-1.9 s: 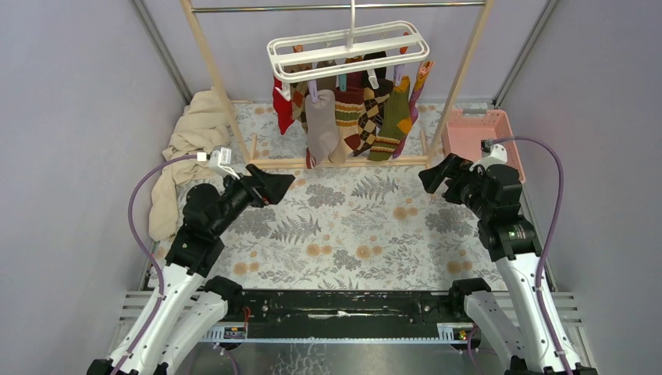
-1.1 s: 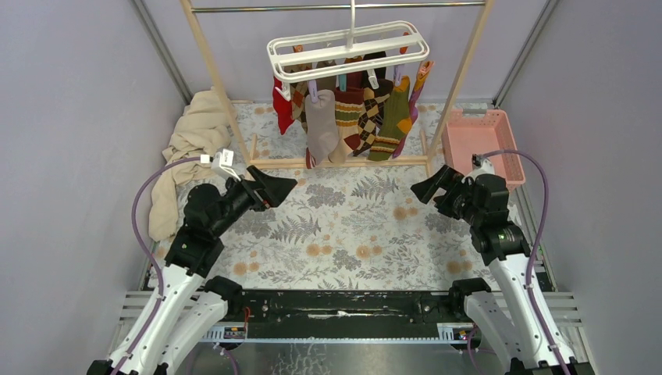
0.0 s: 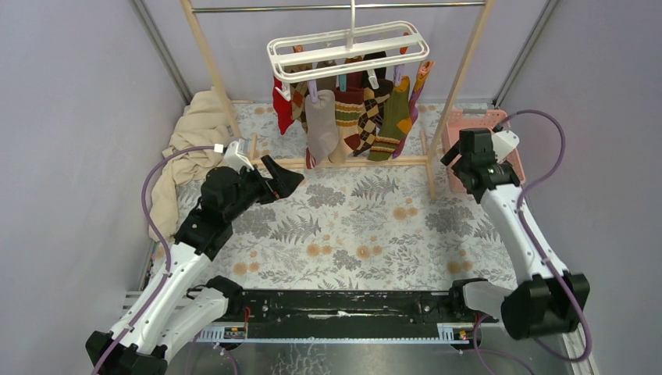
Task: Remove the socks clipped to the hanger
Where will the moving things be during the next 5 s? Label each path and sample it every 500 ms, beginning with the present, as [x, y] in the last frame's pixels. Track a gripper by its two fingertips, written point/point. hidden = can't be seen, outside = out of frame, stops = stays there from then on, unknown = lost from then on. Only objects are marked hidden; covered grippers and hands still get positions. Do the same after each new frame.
pink plastic basket: [482, 148] [482, 148] [479, 151] [479, 157] [487, 164] [475, 174] [443, 187] [409, 194] [368, 207] [332, 221] [322, 233]
robot's left gripper: [283, 181]/[303, 176] [276, 185]/[299, 180] [276, 185]/[299, 181] [275, 185]/[298, 181] [274, 185]/[298, 181] [273, 187]/[297, 183] [271, 186]/[295, 182] [270, 182]/[295, 177] [264, 179]/[290, 173] [257, 185]/[282, 178] [258, 190]/[283, 183]
robot's right gripper: [454, 161]/[478, 180] [479, 171]/[495, 189] [478, 183]/[489, 197] [486, 196]/[488, 197] [512, 199]/[513, 201] [514, 223]/[516, 225] [483, 225]/[486, 227] [460, 219]/[463, 220] [419, 213]/[422, 213] [376, 223]/[379, 223] [373, 234]/[375, 234]

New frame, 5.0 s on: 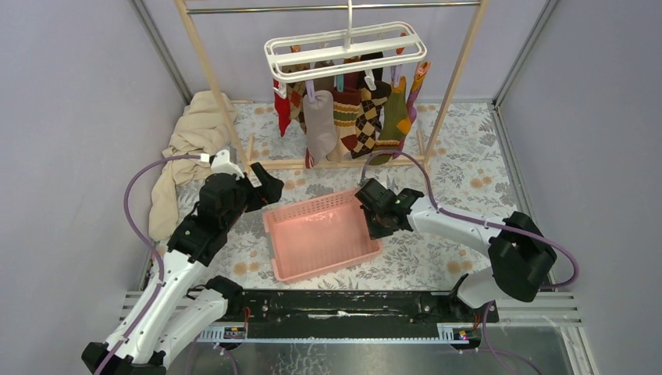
grey sock with red-striped cuff: [319, 127] [319, 127] [319, 127] [319, 127] [318, 128] [315, 129] [314, 130] [311, 133] [307, 136] [303, 136] [301, 137]
robot's left gripper: [258, 190]/[283, 182] [268, 184]/[293, 177] [281, 173]/[306, 168] [298, 165]/[324, 167] [301, 165]/[329, 166] [305, 156]/[325, 156] [316, 150]/[316, 150] [311, 157]/[311, 157] [305, 162]/[305, 162] [299, 165]/[299, 165] [302, 169]/[302, 169]
robot's right gripper: [373, 236]/[376, 235] [380, 237]/[383, 237] [368, 227]/[397, 223] [359, 202]/[383, 196] [370, 202]/[392, 199] [368, 207]/[390, 204] [367, 206]/[387, 202] [351, 166]/[372, 156] [339, 128]/[355, 118] [335, 103]/[340, 100] [321, 100]/[326, 94]

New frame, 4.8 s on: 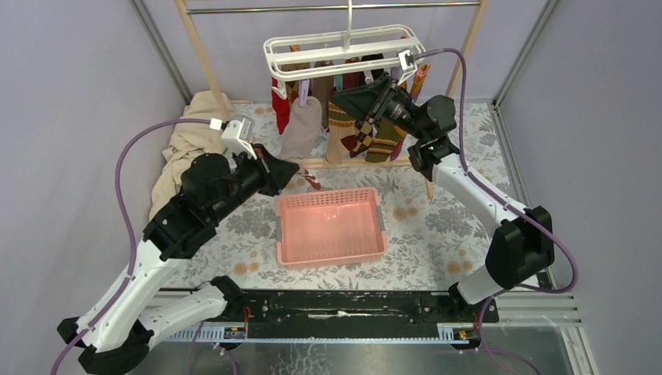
grey sock with red-striped cuff: [301, 137] [300, 138] [299, 139] [300, 141] [301, 144] [304, 145] [305, 143] [299, 136] [287, 138] [283, 141] [281, 141]
robot's left gripper: [299, 166]/[299, 166] [305, 174]/[305, 174] [302, 169]/[302, 169] [304, 171]/[304, 171] [308, 177]/[308, 177] [309, 182]/[309, 182] [309, 172]/[309, 172] [291, 157]/[291, 157] [270, 158]/[270, 158] [268, 164]/[268, 164] [269, 166]/[269, 166]
robot's right gripper: [331, 98]/[334, 93] [315, 99]/[321, 93] [306, 95]/[312, 90] [304, 89]/[309, 85] [302, 88]/[308, 83] [304, 101]/[311, 94] [327, 117]/[336, 108] [333, 118]/[344, 112] [304, 107]/[316, 101] [296, 96]/[311, 89] [291, 92]/[305, 83]

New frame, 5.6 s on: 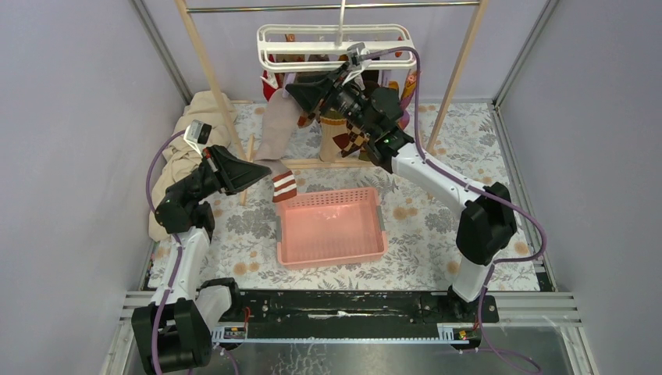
grey sock with red-striped cuff: [278, 141] [283, 141] [288, 135] [309, 139] [321, 135] [325, 136] [333, 133] [341, 131] [347, 131] stops
tan sock with multicoloured stripes: [333, 121] [333, 118] [344, 125] [338, 121] [343, 123] [343, 122] [348, 122] [346, 122] stops
robot's left gripper: [269, 166]/[269, 166] [270, 166]/[270, 166] [276, 159]/[276, 159] [315, 178]/[315, 178] [337, 181]/[337, 181] [338, 182]/[343, 181] [329, 161]/[348, 164] [320, 139]/[345, 142] [298, 103]/[323, 104] [307, 91]/[329, 93] [297, 80]/[318, 82]
robot's right gripper: [287, 85]/[299, 78] [296, 101]/[311, 93] [315, 151]/[329, 143] [308, 193]/[325, 180] [325, 194]/[342, 182] [344, 177]/[344, 177] [359, 174]/[359, 174] [373, 161]/[373, 161] [381, 161]/[381, 161] stops

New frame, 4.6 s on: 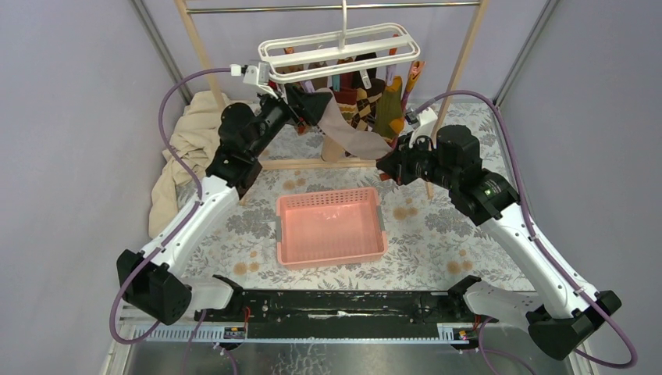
grey sock with red-striped cuff: [350, 133] [349, 132] [348, 131] [349, 140] [362, 179] [359, 201] [350, 224] [346, 238] stops
robot's left gripper: [305, 88]/[327, 90] [297, 80]/[316, 81] [301, 78]/[314, 79] [306, 77]/[311, 77] [304, 77]/[312, 78] [297, 93]/[316, 95] [296, 110]/[314, 113] [293, 127]/[312, 129] [292, 136]/[311, 139] [293, 145]/[311, 148] [294, 151]/[312, 153]
robot's right gripper: [379, 163]/[379, 163] [378, 165]/[378, 165] [378, 165]/[378, 165] [377, 167]/[377, 167] [373, 180]/[373, 180] [352, 204]/[352, 204] [331, 217]/[337, 212] [346, 194]/[360, 186] [358, 159]/[369, 157] [340, 147]/[350, 146] [336, 139]/[336, 139]

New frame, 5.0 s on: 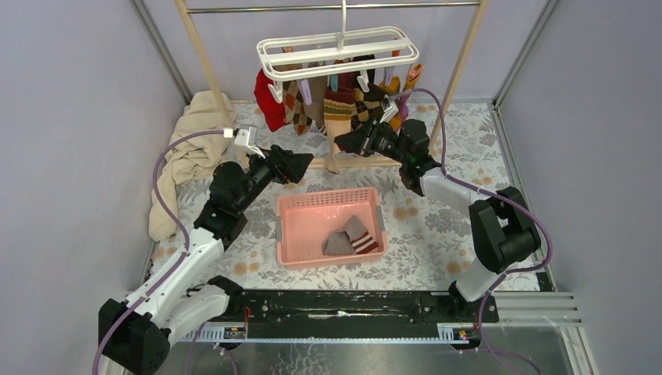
tan sock with multicoloured stripes: [337, 126] [330, 127] [323, 128] [321, 129] [310, 131] [331, 123] [333, 138] [335, 132] [334, 127] stops
robot's left gripper: [295, 151]/[313, 154] [303, 157]/[322, 161] [309, 159]/[327, 164] [314, 161]/[314, 162] [299, 142]/[300, 142] [287, 132]/[290, 132] [282, 155]/[311, 156] [311, 171]/[334, 176] [315, 158]/[339, 162] [296, 153]/[323, 155] [289, 159]/[316, 161]
robot's right gripper: [336, 139]/[336, 139] [324, 143]/[324, 143] [314, 149]/[314, 149] [315, 150]/[315, 150] [320, 146]/[328, 144] [330, 125]/[341, 119] [339, 148]/[351, 143] [347, 165]/[359, 160] [356, 163]/[368, 159] [337, 162]/[346, 160] [328, 149]/[337, 148]

